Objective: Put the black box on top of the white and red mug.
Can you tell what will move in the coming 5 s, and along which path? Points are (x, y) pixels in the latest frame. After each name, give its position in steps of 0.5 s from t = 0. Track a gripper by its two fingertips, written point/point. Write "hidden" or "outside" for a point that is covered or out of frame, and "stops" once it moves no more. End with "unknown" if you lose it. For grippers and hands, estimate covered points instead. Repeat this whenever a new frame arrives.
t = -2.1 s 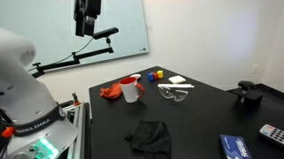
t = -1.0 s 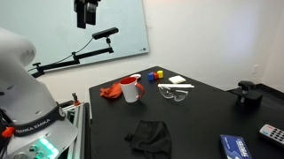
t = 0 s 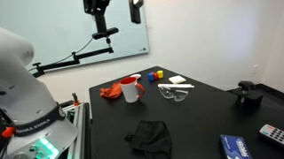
gripper: (134, 23)/(103, 33) (184, 65)/(146, 63) (235, 99)/(177, 83) (234, 100)/(183, 93) (251, 106)/(201, 104) (257, 133)/(204, 122) outside/(225, 136) (274, 152)/(218, 141) (273, 151)/(221, 144) (269, 157)/(219, 149) outside/(221, 154)

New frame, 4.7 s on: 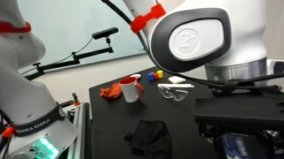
black box with blue label: (237, 153) (239, 154) (244, 152) (249, 150) (229, 103) (202, 57) (173, 59) (164, 57) (160, 58) (152, 59) (140, 62)
gripper: outside/(218, 151) outside/(220, 155) outside outside (258, 89)/(235, 100) (200, 52)/(187, 63) (177, 53)/(166, 63) (167, 54)/(157, 62) (166, 54)/(157, 62) (154, 55)/(148, 62) (141, 61)/(135, 67)

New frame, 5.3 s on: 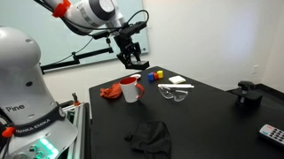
black box with blue label: (137, 65) (137, 68) (137, 71) (137, 73) (135, 73) (133, 72) (131, 72) (128, 69) (128, 71) (127, 72) (127, 74)
gripper: (140, 63)/(134, 68) (139, 63)/(134, 69) (138, 69)/(134, 74) (139, 72)/(135, 77) (136, 72)/(133, 76) (135, 71)/(133, 75) (134, 71)/(130, 75) (130, 69)/(127, 72) (130, 70)/(127, 74) (130, 72)/(126, 76) (130, 73)/(126, 77)

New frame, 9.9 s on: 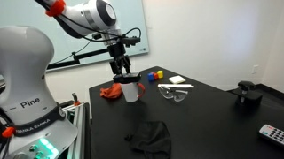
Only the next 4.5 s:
gripper: (130, 75)/(124, 81) (130, 75)/(123, 81) (130, 73)/(123, 78) (136, 63)/(128, 69) (144, 59)/(131, 67) (142, 63)/(125, 68) (145, 66)/(125, 69) (151, 68)/(130, 68) (157, 69)/(136, 68) (159, 70)/(139, 68)

